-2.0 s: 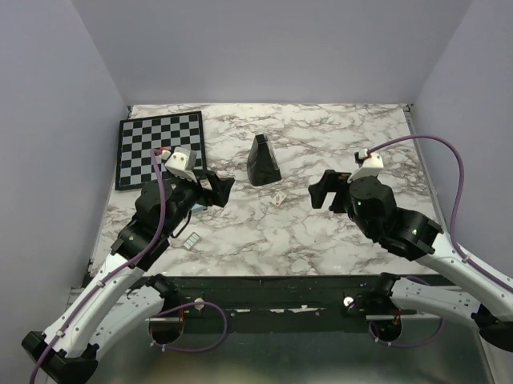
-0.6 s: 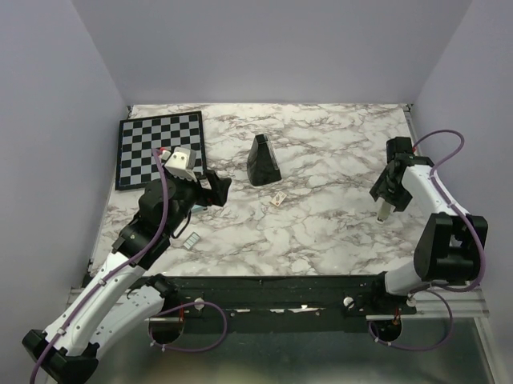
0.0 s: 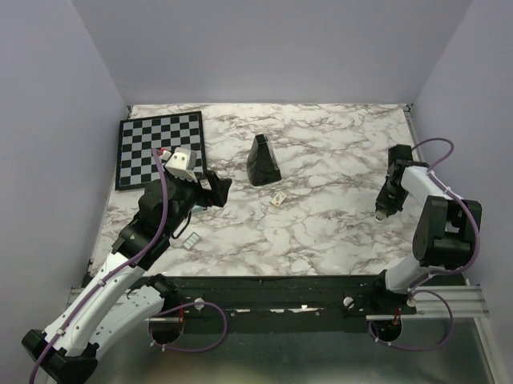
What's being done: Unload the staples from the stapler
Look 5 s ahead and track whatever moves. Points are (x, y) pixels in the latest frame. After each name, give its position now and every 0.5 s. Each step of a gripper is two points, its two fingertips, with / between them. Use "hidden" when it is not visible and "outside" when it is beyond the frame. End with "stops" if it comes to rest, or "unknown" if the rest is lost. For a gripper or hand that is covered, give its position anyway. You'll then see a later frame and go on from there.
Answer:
beige stapler: (385, 206) (345, 190) (306, 210) (307, 205) (307, 204) (308, 204) (305, 195) (296, 186) (293, 186) (298, 186) (325, 186)
robot's left gripper: (203, 173)/(230, 179) (219, 178)/(240, 182) (269, 204)/(282, 207) (289, 203)/(301, 206) (294, 208)/(303, 210) (301, 214)/(301, 214) (286, 196)/(286, 196) (274, 185)/(274, 185) (269, 186)/(269, 186) (264, 190)/(268, 195) (252, 184)/(275, 204)
robot's right gripper: (383, 213)/(386, 214) (341, 198)/(347, 200) (306, 218)/(310, 218) (306, 214)/(309, 214) (306, 215)/(309, 215) (306, 216)/(309, 216) (312, 205)/(317, 204) (317, 199)/(321, 195) (312, 199)/(316, 195) (317, 201)/(321, 198) (344, 200)/(351, 199)

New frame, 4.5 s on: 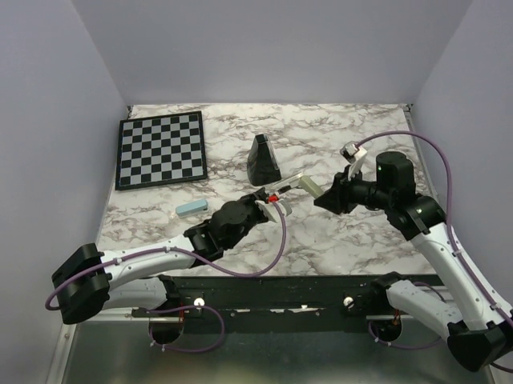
beige stapler: (297, 186) (323, 186) (349, 186) (348, 186) (348, 180) (338, 175) (323, 181) (324, 181) (324, 180) (325, 183) (316, 178)
robot's left gripper: (264, 189)/(268, 193) (253, 185)/(275, 206) (236, 183)/(261, 202) (243, 189)/(266, 210) (246, 192)/(269, 212) (253, 190)/(277, 208) (300, 173)/(318, 176) (314, 180)/(323, 181) (314, 188)/(324, 189) (314, 189)/(314, 189) (292, 186)/(292, 186)
robot's right gripper: (316, 201)/(320, 197) (341, 200)/(349, 199) (353, 192)/(360, 191) (348, 194)/(355, 193) (345, 183)/(353, 181) (333, 176)/(340, 176) (320, 190)/(325, 190) (324, 187)/(329, 187) (325, 186)/(330, 186) (327, 193)/(333, 193) (332, 178)/(338, 176)

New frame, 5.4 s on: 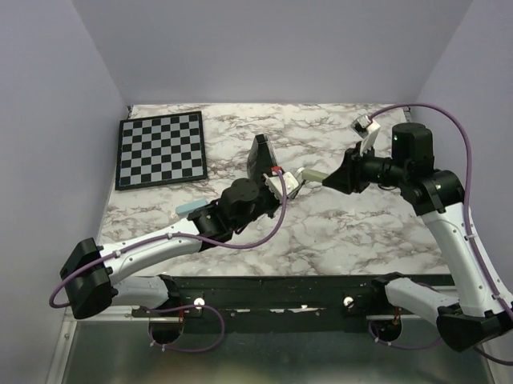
beige stapler: (309, 179) (315, 175) (320, 171) (325, 167) (329, 163) (328, 161) (338, 158) (349, 169) (361, 179) stops
robot's left gripper: (288, 189)/(288, 189) (298, 200)/(298, 200) (306, 187)/(306, 187) (309, 185)/(309, 185) (311, 182)/(311, 182) (309, 182)/(309, 182) (289, 194)/(313, 194) (212, 186)/(239, 181) (190, 193)/(218, 189) (180, 193)/(207, 186) (149, 215)/(165, 193)
robot's right gripper: (325, 180)/(330, 176) (327, 171)/(343, 163) (336, 185)/(347, 183) (328, 180)/(337, 180) (313, 180)/(321, 180) (316, 178)/(316, 178) (335, 166)/(335, 166) (358, 187)/(358, 187) (355, 189)/(358, 190) (350, 178)/(360, 182) (249, 183)/(259, 175)

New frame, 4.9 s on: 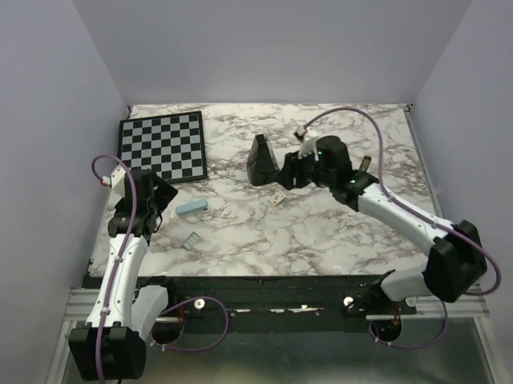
light blue stapler: (192, 209) (192, 209) (192, 209) (192, 209) (197, 208) (215, 150) (220, 160) (224, 169) (228, 178) (234, 178) (239, 178)
robot's left gripper: (152, 209)/(170, 188) (155, 226)/(167, 204) (153, 236)/(162, 212) (151, 235)/(160, 212) (152, 230)/(162, 213) (179, 197)/(195, 188) (201, 185)/(214, 182) (216, 188)/(225, 184) (221, 189)/(228, 185) (229, 186)/(229, 186) (229, 186)/(229, 186)
robot's right gripper: (274, 179)/(283, 173) (202, 206)/(211, 189) (194, 206)/(203, 190) (197, 219)/(201, 207) (204, 213)/(206, 208) (221, 165)/(226, 159) (240, 194)/(246, 191) (233, 189)/(239, 186) (231, 194)/(236, 191) (230, 195)/(236, 192) (242, 192)/(248, 189)

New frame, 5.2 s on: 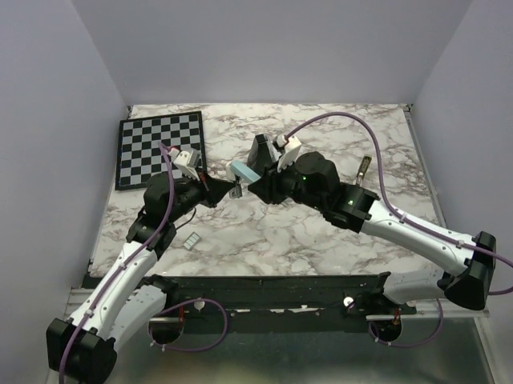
light blue stapler: (243, 177) (253, 172) (251, 168) (250, 164) (250, 163) (250, 170) (246, 174) (243, 176) (241, 178) (224, 176) hidden
robot's left gripper: (230, 182)/(230, 182) (239, 178)/(239, 178) (239, 176)/(239, 176) (237, 172)/(237, 172) (237, 171)/(237, 171) (244, 187)/(244, 187) (245, 195)/(245, 195) (242, 193)/(242, 193) (239, 196)/(239, 196) (215, 193)/(215, 193) (210, 197)/(210, 197)
robot's right gripper: (252, 184)/(258, 181) (266, 177)/(272, 172) (264, 172)/(269, 167) (262, 168)/(267, 162) (260, 165)/(265, 160) (254, 162)/(264, 152) (270, 171)/(283, 159) (246, 192)/(259, 183) (228, 180)/(240, 174) (255, 198)/(274, 190) (276, 206)/(296, 200)

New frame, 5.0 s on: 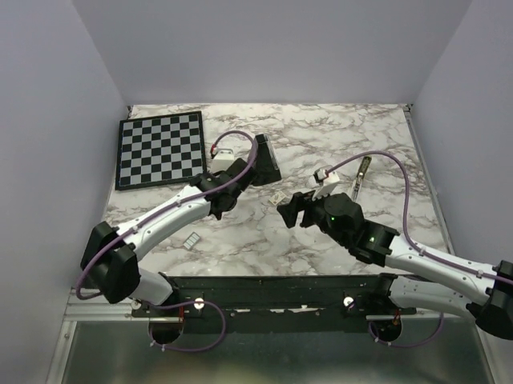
light blue stapler: hidden hidden (244, 188) (264, 194) (264, 192) (263, 190) (260, 190) (275, 177) (297, 168) (319, 168) (319, 171)
robot's left gripper: (211, 198)/(211, 198) (217, 201)/(217, 201) (233, 206)/(233, 206) (258, 212)/(258, 212) (258, 212)/(258, 212) (258, 209)/(258, 209) (255, 210)/(255, 210) (251, 211)/(264, 208) (243, 207)/(264, 208) (226, 206)/(250, 211) (222, 207)/(246, 212)
robot's right gripper: (278, 206)/(298, 199) (289, 204)/(309, 198) (271, 209)/(288, 203) (252, 195)/(266, 192) (261, 192)/(261, 192) (254, 193)/(262, 190) (249, 194)/(256, 191) (253, 190)/(257, 189) (309, 160)/(313, 161) (317, 169)/(321, 170) (316, 171)/(323, 173)

